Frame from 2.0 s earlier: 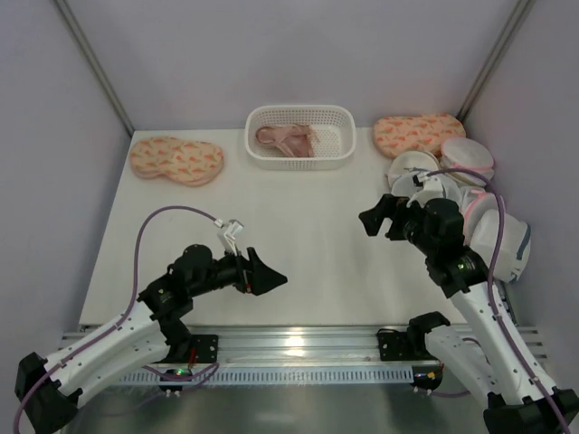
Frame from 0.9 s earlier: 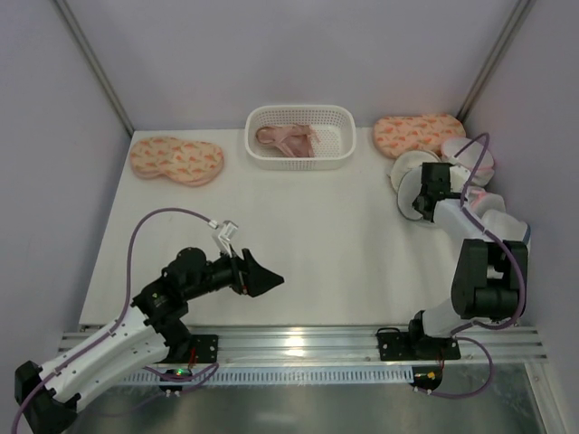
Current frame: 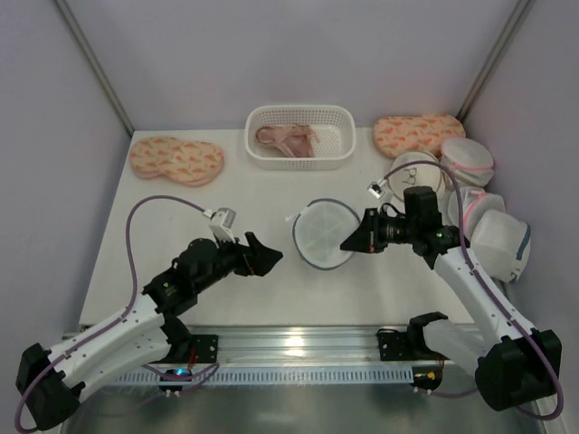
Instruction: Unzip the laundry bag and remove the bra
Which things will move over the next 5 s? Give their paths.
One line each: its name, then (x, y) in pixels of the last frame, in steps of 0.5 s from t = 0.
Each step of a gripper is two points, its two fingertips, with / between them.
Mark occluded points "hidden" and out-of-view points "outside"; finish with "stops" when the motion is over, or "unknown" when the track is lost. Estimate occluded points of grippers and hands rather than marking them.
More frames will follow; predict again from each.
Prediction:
white mesh laundry bag with grey-blue zipper: (327, 234) (308, 270) (312, 278) (314, 279) (302, 255) (304, 242) (306, 242) (303, 246) (322, 240) (319, 241) (310, 252)
robot's left gripper: (258, 250)/(281, 253) (286, 239)/(303, 248) (301, 269)/(307, 278) (306, 281)/(306, 281) (284, 254)/(285, 254) (295, 241)/(295, 241) (298, 242)/(298, 242) (292, 246)/(292, 245) (290, 235)/(306, 224) (266, 255)/(285, 243) (279, 270)/(293, 253)
robot's right gripper: (341, 247)/(342, 247) (327, 276)/(327, 276) (329, 278)/(330, 278) (331, 268)/(346, 261) (350, 258)/(369, 254) (314, 281)/(330, 272) (311, 267)/(322, 262) (324, 268)/(324, 267) (350, 263)/(350, 263) (337, 270)/(338, 270) (300, 285)/(300, 285)

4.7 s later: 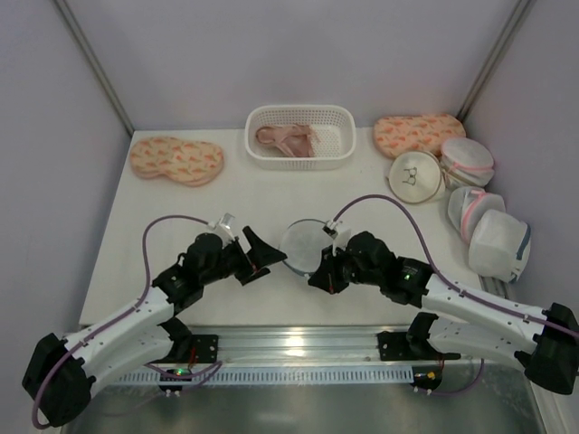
white mesh laundry bag with grey-blue zipper: (309, 249) (310, 254) (308, 252) (313, 250) (311, 258) (303, 268) (299, 276) (296, 272) (292, 266) stops
robot's left gripper: (270, 269)/(285, 255) (292, 270)/(304, 256) (295, 254)/(295, 254) (300, 248)/(307, 245) (276, 250)/(297, 243) (256, 282)/(272, 270) (266, 282)/(278, 265) (280, 275)/(287, 266) (279, 260)/(279, 260) (274, 262)/(274, 262) (274, 265)/(276, 263)
robot's right gripper: (309, 282)/(309, 282) (299, 286)/(299, 286) (315, 283)/(315, 283) (350, 270)/(350, 270) (348, 265)/(349, 265) (303, 289)/(303, 289) (287, 294)/(288, 294) (286, 294)/(286, 294) (302, 284)/(302, 284) (336, 280)/(336, 280) (349, 257)/(349, 257)

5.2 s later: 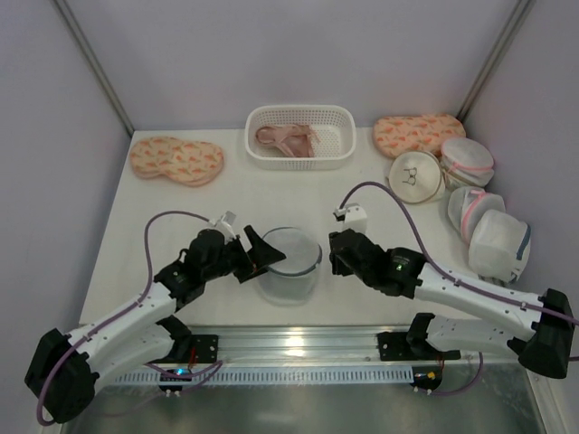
robot's left gripper: (267, 268)/(284, 255) (243, 271)/(258, 258) (245, 293)/(260, 285) (256, 279)/(272, 275) (269, 274)/(269, 274) (267, 271)/(267, 271) (265, 274)/(266, 274) stops
robot's right gripper: (331, 257)/(341, 255) (288, 259)/(300, 252) (268, 250)/(284, 240) (265, 259)/(281, 249) (267, 264)/(279, 256) (274, 264)/(284, 258) (270, 262)/(287, 250) (273, 263)/(290, 251) (263, 273)/(278, 261) (290, 251)/(291, 250) (344, 235)/(372, 235)

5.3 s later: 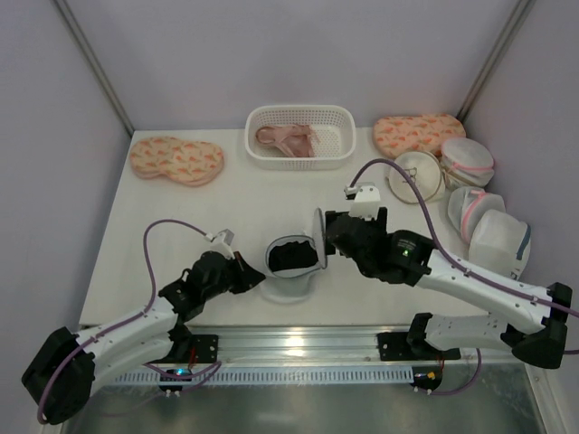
white mesh laundry bag with grey-blue zipper: (293, 260) (289, 262) (287, 262) (285, 262) (283, 262) (280, 261) (278, 259) (280, 259) (281, 259) (293, 259) (321, 259)
black bra: (291, 263) (287, 266) (286, 267) (284, 265) (282, 265) (280, 264) (280, 261) (282, 259) (281, 258) (294, 253) (323, 246)
robot's right gripper: (330, 235)/(363, 232) (299, 238)/(329, 227) (269, 275)/(282, 265) (277, 264)/(281, 261) (274, 266)/(275, 266) (264, 273)/(291, 260) (276, 262)/(278, 262) (279, 258)/(294, 252) (282, 252)/(283, 251) (297, 223)/(297, 223) (341, 211)/(341, 211)

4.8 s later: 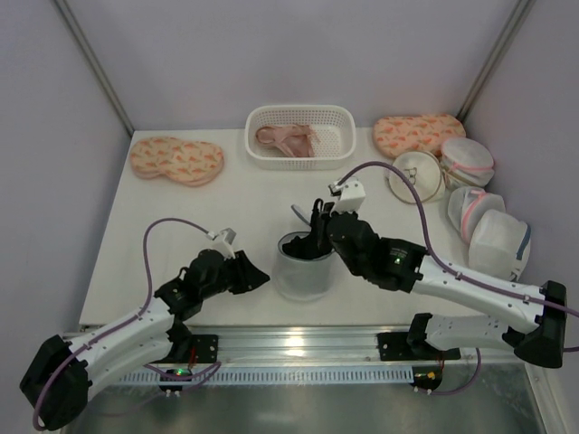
white mesh laundry bag with grey-blue zipper: (304, 260) (348, 258) (328, 260) (344, 266) (324, 297) (326, 293) (324, 307) (323, 326) (336, 301) (328, 285) (329, 283)
black bra: (307, 250) (349, 238) (336, 228) (336, 242) (324, 270) (323, 275) (326, 285) (331, 297) (331, 271) (324, 253) (326, 252)
robot's left gripper: (262, 278)/(269, 277) (264, 278)/(269, 277) (266, 277)/(271, 276) (263, 256)/(282, 258) (273, 263)/(291, 281) (282, 269)/(299, 297) (271, 259)/(292, 287) (273, 256)/(295, 284) (311, 306)/(327, 334) (307, 302)/(333, 324) (307, 291)/(328, 305)
robot's right gripper: (319, 218)/(319, 218) (350, 205)/(350, 205) (353, 180)/(354, 180) (325, 211)/(325, 211) (320, 229)/(320, 228) (315, 249)/(315, 249) (322, 264)/(322, 263) (328, 263)/(329, 263) (319, 234)/(319, 234) (313, 226)/(313, 226) (308, 232)/(309, 232)

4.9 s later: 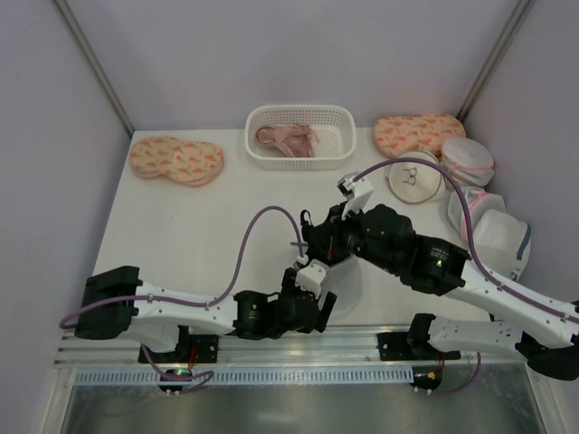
white mesh laundry bag with grey-blue zipper: (329, 283) (327, 284) (325, 288) (330, 285) (327, 285) (317, 283) (313, 284) (309, 282) (307, 278) (310, 275) (316, 272)
black bra: (326, 252) (327, 250) (334, 246) (392, 202) (366, 161) (314, 139) (317, 123) (317, 127) stops
robot's left gripper: (306, 291)/(332, 308) (314, 298)/(314, 298) (306, 305)/(306, 305) (295, 307)/(295, 307) (292, 303)/(292, 303) (284, 297)/(284, 297) (281, 296)/(281, 296) (277, 293)/(277, 293) (274, 293)/(274, 293) (280, 297)/(280, 297) (287, 293)/(288, 293)
robot's right gripper: (308, 231)/(309, 231) (318, 225)/(318, 225) (355, 201)/(355, 201) (404, 152)/(405, 152) (376, 92)/(377, 92) (320, 85)/(321, 85) (325, 75)/(325, 75) (317, 123)/(323, 123) (320, 125)/(347, 125) (347, 176)/(379, 178) (345, 250)/(374, 252)

